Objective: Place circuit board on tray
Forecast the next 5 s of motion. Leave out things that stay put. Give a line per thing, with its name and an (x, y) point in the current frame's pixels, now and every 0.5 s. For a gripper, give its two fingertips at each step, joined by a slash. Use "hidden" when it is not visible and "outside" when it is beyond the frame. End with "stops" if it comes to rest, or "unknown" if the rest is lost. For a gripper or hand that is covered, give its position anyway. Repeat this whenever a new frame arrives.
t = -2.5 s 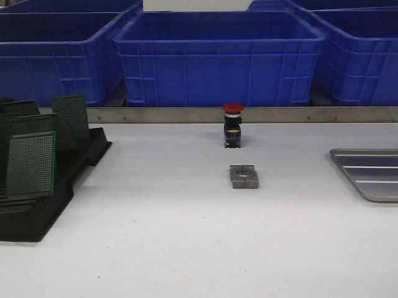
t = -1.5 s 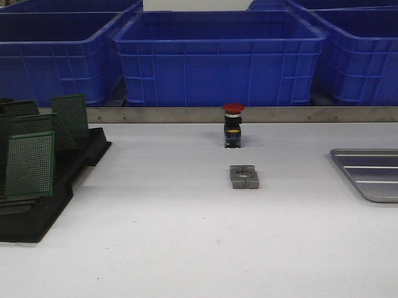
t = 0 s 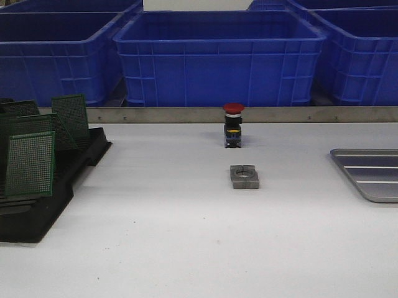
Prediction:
green perforated circuit board: (30, 165) (30, 165) (30, 165) (30, 165) (30, 165) (29, 164) (46, 142) (115, 81) (197, 34) (240, 28) (241, 28)
robot's left gripper: outside outside (26, 85)/(17, 96) (44, 119)/(33, 129) (46, 143)/(34, 153) (37, 146)/(34, 147) (50, 114)/(49, 114) (106, 68)/(106, 69) (210, 1)/(210, 1) outside outside

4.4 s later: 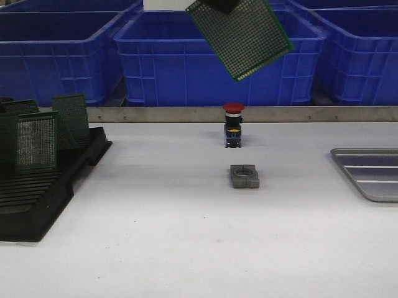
green perforated circuit board: (240, 28) (241, 28) (242, 28) (241, 28) (241, 28) (239, 29) (245, 32) (269, 40) (355, 96) (375, 128) (371, 150)
robot's right gripper: outside outside outside outside (306, 24)/(323, 14) (260, 50)/(270, 46) (261, 51)/(261, 51) (289, 58)/(289, 58) (383, 115)/(384, 115) (379, 151)/(379, 151) (365, 152)/(391, 159)

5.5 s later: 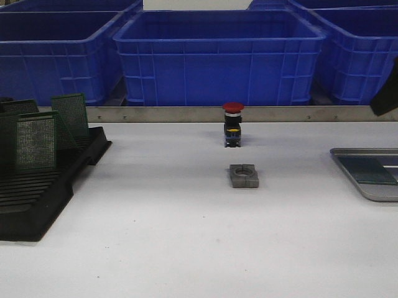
green perforated circuit board: hidden hidden hidden hidden hidden hidden hidden hidden (19, 85) (62, 75) (117, 63)
robot's left gripper: outside outside (39, 12)/(21, 31) outside outside outside outside outside (7, 89)/(7, 90) (127, 41)/(127, 41) (180, 31)/(180, 31)
robot's right gripper: (387, 103)/outside outside outside outside outside outside outside outside outside outside (226, 54)/(240, 43)

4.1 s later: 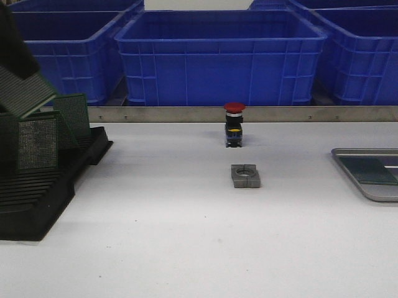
green perforated circuit board: (19, 85) (73, 73) (128, 61) (161, 53) (165, 58) (221, 98) (337, 107) (382, 157) (380, 178) stops
robot's left gripper: (31, 70)/(31, 70) (148, 38)/(148, 38) (180, 31)/(180, 31) (181, 31)/(180, 31) (181, 28)/(181, 29) (182, 15)/(176, 28) (170, 2)/(165, 15) (170, 2)/(165, 15) (170, 2)/(166, 14) outside outside
robot's right gripper: outside outside (212, 62)/(230, 52) (186, 77)/(207, 76) (185, 64)/(191, 65) (219, 96)/(220, 96) (345, 119)/(345, 119) (395, 159)/outside outside outside outside

